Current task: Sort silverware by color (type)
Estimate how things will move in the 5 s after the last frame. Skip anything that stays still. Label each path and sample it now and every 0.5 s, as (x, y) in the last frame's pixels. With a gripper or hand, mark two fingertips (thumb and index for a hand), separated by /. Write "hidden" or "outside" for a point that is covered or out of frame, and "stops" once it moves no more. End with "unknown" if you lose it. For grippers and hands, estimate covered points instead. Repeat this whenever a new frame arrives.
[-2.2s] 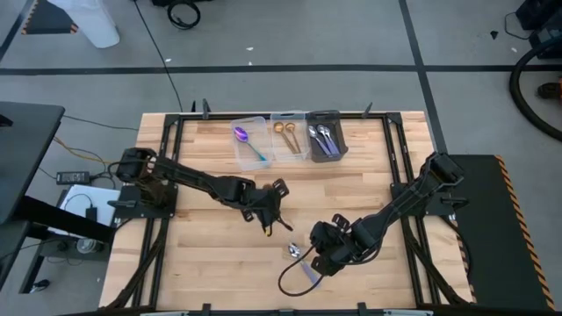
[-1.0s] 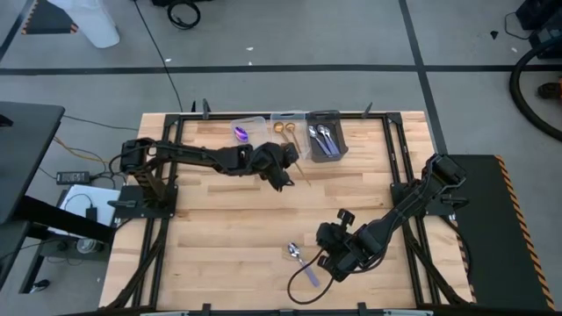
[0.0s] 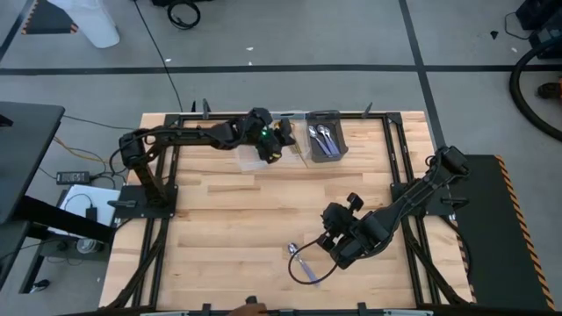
gold spoon: (293, 147) (290, 144) (289, 140) stops
human hand: (260, 313)/(265, 306) (264, 307)/(265, 293) (270, 299)/(269, 280) (275, 290)/(276, 271) (273, 285)/(277, 265) (274, 284)/(274, 263) (278, 283)/(269, 262) (282, 282)/(264, 262) (282, 282)/(263, 262) (284, 288)/(262, 265) outside
robot's left gripper: (295, 143)/(294, 143) (291, 137)/(291, 137) (291, 139)/(291, 140) (296, 134)/(295, 134) (294, 135)/(293, 135) (293, 131)/(292, 132) (292, 133)/(291, 134) (290, 134)/(288, 136) (289, 132)/(286, 135) (290, 126)/(287, 129) (293, 142)/(289, 145)
robot's right gripper: (322, 215)/(325, 211) (321, 211)/(323, 207) (320, 209)/(323, 206) (320, 210)/(323, 207) (320, 210)/(323, 206) (320, 209)/(323, 206) (319, 209)/(322, 206) (319, 209)/(322, 206) (319, 209)/(322, 206) (320, 210)/(323, 206) (331, 205)/(334, 202)

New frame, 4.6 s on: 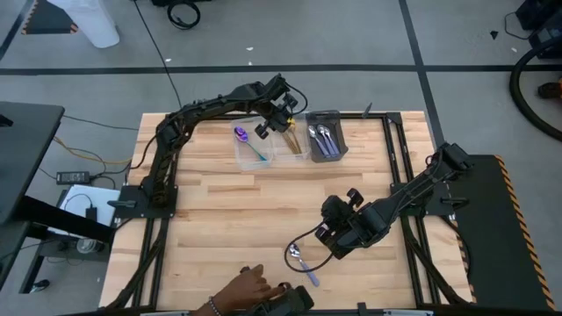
robot's left gripper: (290, 125)/(287, 128) (293, 148)/(290, 151) (289, 178)/(287, 181) (268, 209)/(268, 209) (244, 236)/(243, 236) (233, 248)/(233, 248) (238, 243)/(237, 244) (234, 246)/(234, 247) (230, 250)/(230, 250) stops
robot's right gripper: (322, 211)/(325, 208) (333, 204)/(335, 200) (344, 213)/(346, 210) (340, 236)/(342, 233) (337, 242)/(338, 239) (327, 246)/(329, 243) (313, 253)/(315, 250) (305, 257)/(307, 254) (297, 260)/(299, 256) (296, 254)/(299, 247) (299, 249)/(304, 238)

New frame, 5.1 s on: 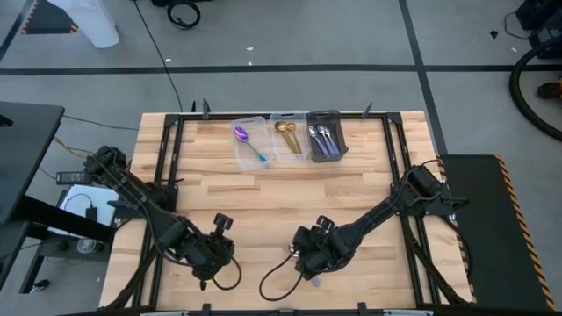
silver spoon with lavender handle: (303, 264) (303, 264) (303, 264) (303, 264) (303, 264) (305, 262) (309, 257) (318, 237) (325, 217) (331, 194) (336, 176)
robot's left gripper: (231, 248)/(230, 249) (234, 243)/(234, 243) (234, 243)/(233, 244) (234, 243)/(234, 243) (234, 243)/(234, 243) (234, 243)/(234, 243) (234, 243)/(234, 243) (234, 243)/(234, 243) (234, 243)/(234, 243) (234, 243)/(234, 243) (237, 238)/(237, 238)
robot's right gripper: (301, 249)/(307, 238) (298, 258)/(302, 247) (295, 263)/(300, 252) (301, 264)/(307, 255) (302, 267)/(308, 259) (304, 263)/(306, 260) (310, 256)/(311, 253) (317, 238)/(318, 236) (324, 217)/(326, 214) (328, 199)/(329, 196) (334, 178)/(335, 175)

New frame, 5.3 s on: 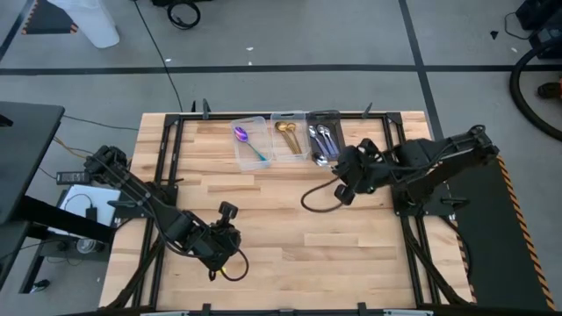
silver spoon with lavender handle: (337, 169) (338, 153) (339, 146) (337, 140) (335, 134) (330, 127) (325, 131) (325, 132) (326, 134) stops
robot's left gripper: (239, 232)/(239, 233) (240, 224)/(240, 224) (240, 224)/(239, 224) (239, 216)/(239, 217) (243, 219)/(243, 220) (244, 213)/(244, 213) stops
robot's right gripper: (334, 171)/(336, 168) (334, 154)/(336, 152) (334, 148)/(336, 145) (332, 141)/(334, 139) (333, 136)/(334, 134) (326, 126)/(328, 125) (321, 128)/(322, 127) (321, 128)/(322, 127) (323, 136)/(325, 134) stops

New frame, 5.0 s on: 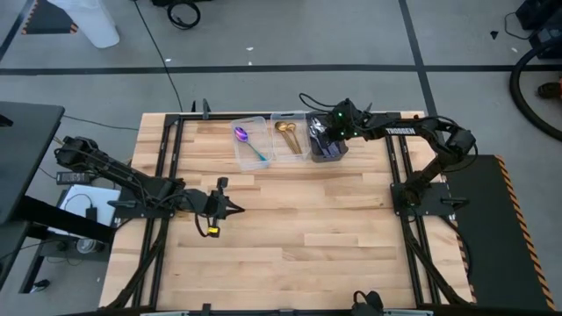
robot's left gripper: (245, 210)/(244, 210) (245, 211)/(245, 211) (237, 195)/(237, 195) (221, 174)/(221, 174) (209, 164)/(209, 165) (198, 155)/(198, 156) (197, 150)/(197, 151) (205, 161)/(205, 161) (205, 169)/(205, 169) (207, 171)/(207, 171) (210, 174)/(210, 174)
robot's right gripper: (322, 135)/(324, 134) (321, 137)/(325, 134) (326, 124)/(330, 121) (354, 120)/(357, 115) (369, 124)/(371, 119) (382, 133)/(383, 127) (394, 143)/(394, 136) (388, 150)/(387, 143) (381, 150)/(380, 145) (372, 149)/(371, 145) (362, 155)/(360, 151)

